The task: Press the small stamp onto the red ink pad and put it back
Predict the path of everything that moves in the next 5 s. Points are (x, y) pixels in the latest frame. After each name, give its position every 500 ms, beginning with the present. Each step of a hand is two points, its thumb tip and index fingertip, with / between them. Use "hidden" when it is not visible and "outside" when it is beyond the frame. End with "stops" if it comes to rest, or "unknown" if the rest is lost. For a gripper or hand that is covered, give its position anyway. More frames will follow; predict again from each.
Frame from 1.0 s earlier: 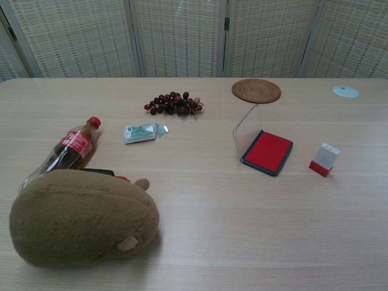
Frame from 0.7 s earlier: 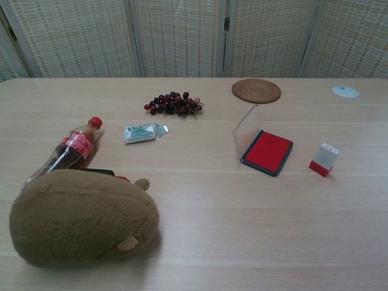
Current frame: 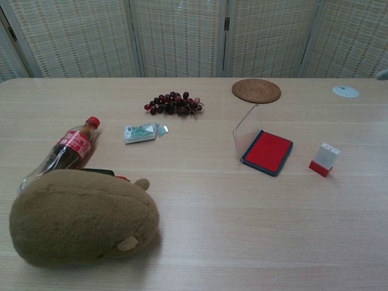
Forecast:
small white and red stamp: (324, 159) (324, 159) (324, 159) (324, 159) (323, 159) (317, 152) (305, 138) (278, 135) (273, 138) (275, 142) (280, 139)
robot hand: (387, 124)/(376, 78) (385, 147)/(332, 107) (356, 161)/(310, 132) (346, 162)/(309, 142) (337, 158)/(310, 146) (326, 150)/(310, 144) (313, 136)/(297, 130) (285, 133)/(271, 127) (281, 136)/(267, 130) (281, 140)/(268, 135) (287, 138)/(273, 133)

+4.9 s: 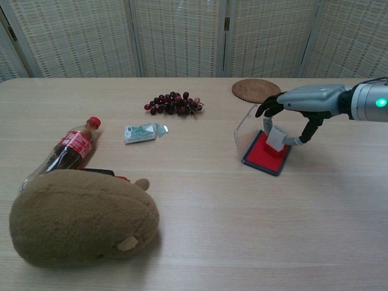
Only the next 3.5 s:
small white and red stamp: (276, 142) (298, 130) (326, 153) (325, 162) stops
robot hand: (283, 141)/(269, 135) (307, 128)/(290, 122) (335, 152)/(318, 145) (333, 160)/(319, 153) (339, 163)/(315, 152) (345, 161)/(307, 134) (357, 138)/(312, 93) outside

